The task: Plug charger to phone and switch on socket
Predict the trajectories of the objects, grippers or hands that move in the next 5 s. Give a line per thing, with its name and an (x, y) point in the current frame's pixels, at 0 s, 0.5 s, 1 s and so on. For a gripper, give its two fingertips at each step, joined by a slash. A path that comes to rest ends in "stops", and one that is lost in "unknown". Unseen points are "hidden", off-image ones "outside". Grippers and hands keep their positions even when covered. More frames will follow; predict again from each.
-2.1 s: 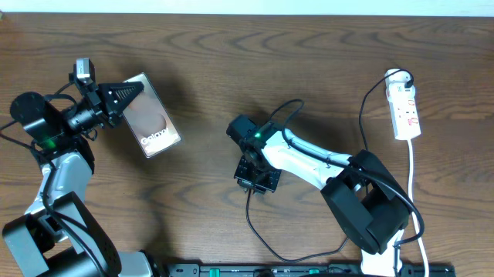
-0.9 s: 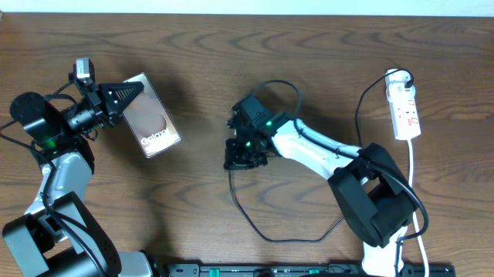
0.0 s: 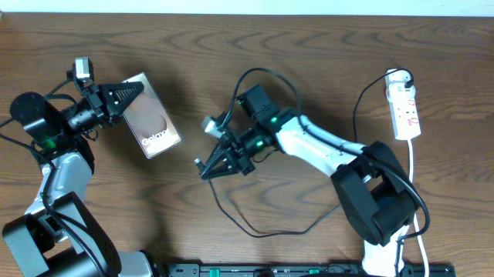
Galaxy phone: (151, 115) (161, 113) (164, 110) (164, 110) (164, 109) (164, 109) (164, 109) (162, 106) (162, 104) stops
black charger cable: (338, 205) (331, 201) (326, 197) (326, 197) (326, 196) (325, 196) stops
robot's left gripper: (141, 86)/(141, 85) (153, 83)/(153, 83) (155, 80)/(155, 80) (155, 80)/(155, 79) (155, 79)/(154, 79) (155, 79)/(155, 79) (154, 79)/(154, 78) (153, 76)/(152, 76) stops
robot's right gripper: (201, 177)/(201, 177) (191, 175)/(191, 175) (186, 167)/(186, 167) (185, 165)/(185, 165) (185, 164)/(185, 164) (184, 162)/(184, 162) (186, 162)/(186, 162) (189, 161)/(189, 161) (186, 155)/(186, 155) stops

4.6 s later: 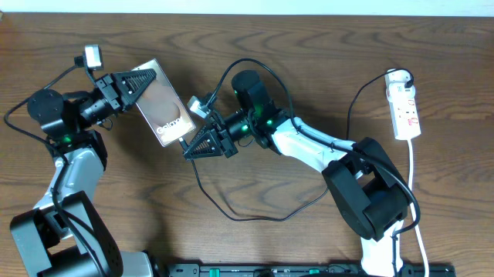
Galaxy phone: (163, 102) (162, 102) (162, 101) (161, 101) (162, 102) (162, 102) (162, 103) (158, 108) (148, 111) (160, 124) (173, 138)
black charger cable: (323, 193) (323, 192) (322, 192) (322, 192) (322, 192) (322, 192) (322, 191) (322, 188) (322, 182) (333, 183) (342, 183)
robot's left gripper: (154, 73)/(154, 73) (153, 72)/(153, 72) (152, 71)/(152, 71) (153, 72)/(153, 72) (154, 74)/(154, 74) (154, 74)/(154, 74) (154, 73)/(154, 73) (150, 78)/(150, 78) (134, 78)/(134, 77) (144, 100)/(144, 99) (161, 117)/(162, 117)
robot's right gripper: (185, 155)/(185, 155) (185, 154)/(185, 154) (184, 153)/(184, 153) (184, 153)/(184, 153) (184, 153)/(184, 153) (184, 152)/(184, 152) (184, 152)/(184, 152) (188, 149)/(186, 140) (194, 124)/(198, 119) (230, 96)/(244, 103) (241, 89)/(267, 92)

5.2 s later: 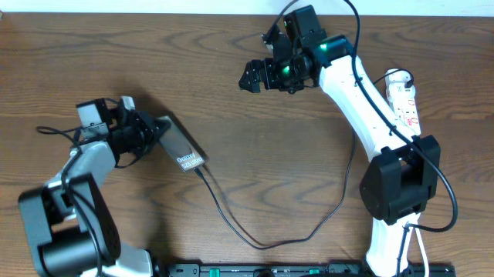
Galaxy phone: (178, 144) (183, 152) (186, 153) (191, 152) (196, 150) stops
robot's left gripper: (168, 124)/(168, 124) (172, 134)/(172, 133) (172, 139)/(175, 135) (172, 140)/(176, 133) (172, 143)/(180, 129) (163, 153)/(175, 135) (135, 133)/(164, 119) (135, 123)/(167, 113) stops
robot's right gripper: (241, 84)/(272, 84) (242, 86)/(274, 82) (242, 86)/(274, 82) (242, 87)/(274, 83) (242, 87)/(275, 84) (243, 90)/(275, 86) (261, 80)/(295, 80) (365, 43)/(400, 57) (438, 58)/(472, 74) (413, 81)/(440, 92) (394, 90)/(417, 98)

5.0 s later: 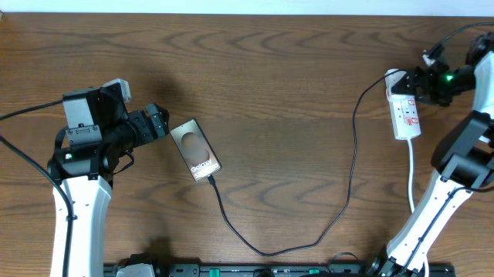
robot's left gripper: (134, 123)/(167, 113) (134, 123)/(167, 113) (134, 123)/(167, 113) (134, 123)/(167, 113) (134, 123)/(167, 113) (134, 123)/(167, 113) (134, 123)/(167, 113) (126, 125)/(161, 115) (123, 109)/(165, 111) (127, 136)/(172, 144) (137, 152)/(177, 159)
robot's right gripper: (392, 90)/(415, 99) (390, 91)/(413, 99) (389, 90)/(412, 100) (387, 93)/(409, 103) (416, 88)/(447, 104) (428, 69)/(468, 85) (431, 68)/(472, 83) stops

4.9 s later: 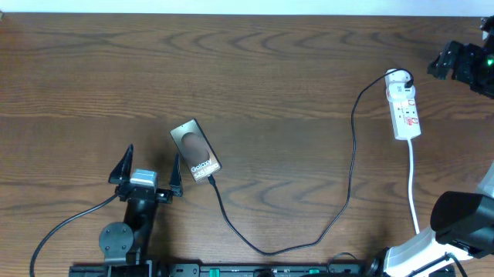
robot's right gripper: (431, 68)/(472, 83) (431, 68)/(472, 83) (431, 68)/(472, 83) (431, 68)/(472, 83) (432, 48)/(476, 60) (380, 53)/(428, 50) (367, 120)/(415, 115) (360, 153)/(403, 152) (364, 157)/(408, 157) stops

